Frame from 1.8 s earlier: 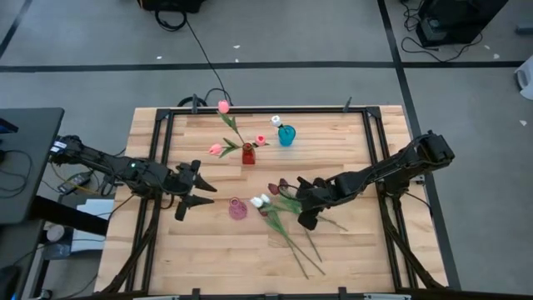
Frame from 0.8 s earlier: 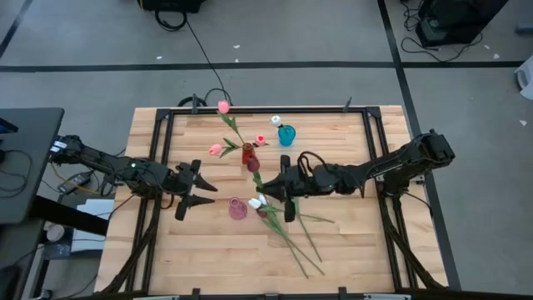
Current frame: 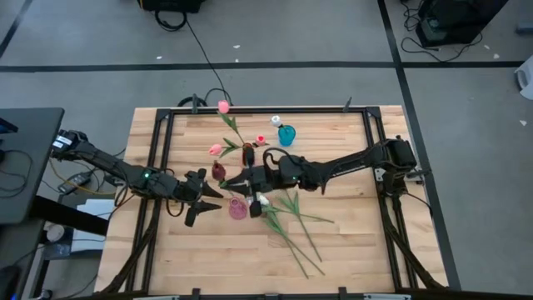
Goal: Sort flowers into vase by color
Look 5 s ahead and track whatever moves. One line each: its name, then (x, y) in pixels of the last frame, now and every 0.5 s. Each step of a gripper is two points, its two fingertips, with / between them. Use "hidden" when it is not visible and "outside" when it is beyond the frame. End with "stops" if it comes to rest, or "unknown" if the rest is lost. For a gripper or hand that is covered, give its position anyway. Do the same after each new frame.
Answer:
dark purple tulip: (298, 217) (298, 217) (298, 217) (298, 217) (298, 217) (298, 217) (298, 217) (303, 212) (294, 199) (266, 179) (253, 173)
robot's left gripper: (223, 197)/(221, 207) (223, 194)/(222, 203) (223, 193)/(222, 202) (222, 192)/(221, 202) (221, 194)/(219, 204) (221, 195)/(219, 204) (216, 191)/(214, 201) stops
robot's right gripper: (221, 188)/(221, 186) (221, 188)/(221, 186) (221, 192)/(221, 190) (226, 198)/(225, 194) (264, 201)/(264, 196) (287, 194)/(290, 190) (287, 196)/(290, 193) (288, 196)/(290, 193) (281, 187)/(281, 187) (249, 169)/(249, 169) (252, 170)/(252, 170)

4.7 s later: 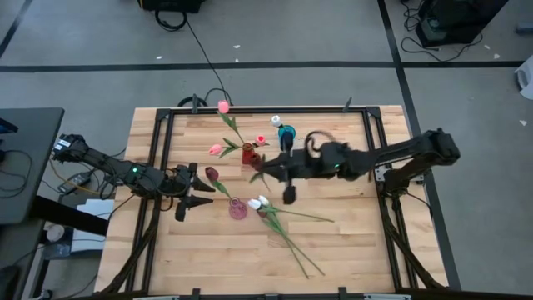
dark purple tulip: (259, 172) (249, 173) (244, 170) (242, 172) (240, 174) (234, 181) (234, 191) (240, 201) (240, 204) stops
white tulip: (290, 212) (290, 212) (290, 212) (290, 212) (290, 212) (290, 212) (290, 212) (290, 212) (290, 212) (290, 212) (299, 195)
robot's right gripper: (255, 166)/(255, 165) (250, 166)/(250, 165) (244, 162)/(244, 161) (240, 165)/(240, 165) (239, 167)/(239, 166) (231, 171)/(231, 171) (234, 196)/(232, 187) (258, 197)/(260, 188) (278, 212)/(279, 203) (286, 216)/(287, 210) (301, 204)/(301, 204)

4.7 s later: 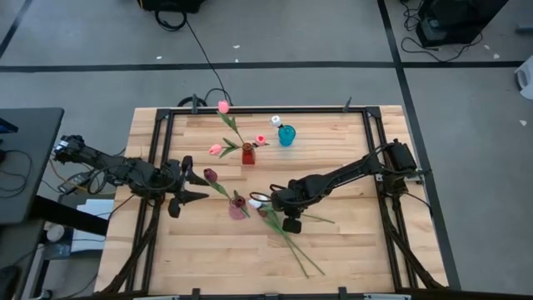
white tulip: (291, 212) (304, 184) (303, 149) (292, 109) (291, 97) (288, 96) (282, 111) (281, 112) stops
robot's right gripper: (288, 213)/(288, 212) (301, 192)/(301, 192) (320, 156)/(321, 156) (290, 114)/(290, 113) (290, 92)/(290, 92) (283, 98)/(283, 98) (280, 114)/(281, 112) (291, 124)/(293, 120) (291, 166)/(294, 160) (279, 201)/(282, 195) (274, 207)/(277, 200)

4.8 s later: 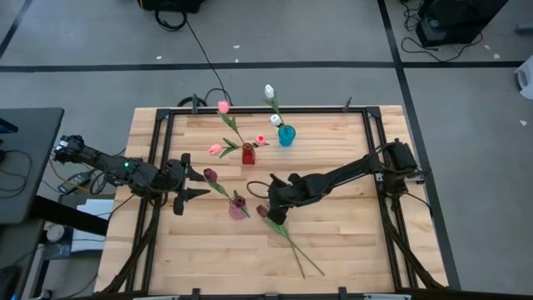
dark purple tulip: (286, 238) (286, 238) (286, 238) (286, 238) (287, 232) (291, 214) (296, 195) (300, 192) (303, 190) stops
white tulip: (285, 232) (285, 232) (285, 232) (285, 232) (286, 227) (289, 210) (293, 191) (298, 189) (303, 186) (305, 177) (306, 164)
robot's right gripper: (275, 204)/(279, 198) (274, 210)/(277, 204) (279, 219)/(282, 214) (284, 234)/(288, 229) (284, 231)/(286, 228) (289, 206)/(289, 205) (295, 188)/(296, 187) (306, 191)/(309, 186) (301, 183)/(304, 179) (302, 184)/(304, 180) (308, 174)/(308, 174)

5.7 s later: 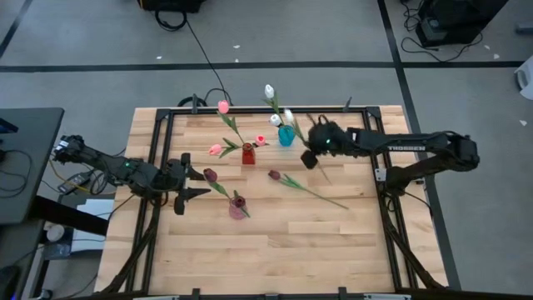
white tulip: (277, 112) (277, 112) (277, 114) (276, 126) (276, 126) (276, 126) (276, 126) (279, 127) (286, 130) stops
white tulip: (306, 145) (300, 101) (291, 96) (288, 101) (288, 102) (290, 102) (289, 108) (288, 117) (286, 127) stops
short white flower: (280, 127) (280, 127) (280, 129) (282, 140) (282, 139) (282, 139) (283, 140) (285, 141) (289, 142) stops
blue glass vase: (286, 136) (286, 136) (286, 138) (286, 145) (286, 145) (286, 145) (286, 145) (288, 146) (293, 148) stops
robot's right gripper: (306, 145)/(306, 145) (295, 102)/(295, 101) (287, 98)/(287, 98) (287, 99)/(287, 99) (286, 105)/(286, 104) (287, 104)/(288, 104) (287, 108)/(287, 108) (289, 119)/(290, 119) (291, 140)/(293, 135) (299, 178)/(301, 173) (304, 191)/(306, 186)

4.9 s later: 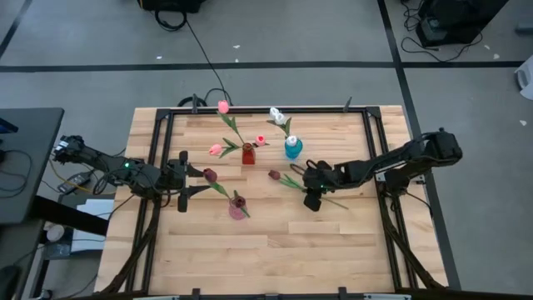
dark purple tulip: (305, 189) (305, 190) (296, 187) (288, 175) (265, 178) (237, 169) (228, 162) (225, 159) (219, 164) (205, 175) (191, 186)
robot's left gripper: (210, 176)/(211, 186) (210, 175)/(210, 185) (206, 170)/(206, 181) (198, 160)/(198, 172) (199, 158)/(199, 170) (206, 160)/(205, 173) (218, 157)/(218, 171) (229, 147)/(231, 160) (232, 153)/(233, 156) (217, 161)/(216, 162) (190, 189)/(189, 190)
robot's right gripper: (303, 191)/(305, 186) (306, 194)/(307, 192) (302, 192)/(302, 192) (290, 178)/(290, 178) (269, 177)/(269, 177) (240, 172)/(240, 172) (230, 161)/(230, 160) (230, 161)/(230, 160) (230, 161)/(230, 160) (243, 174)/(243, 163) (251, 173)/(252, 163)

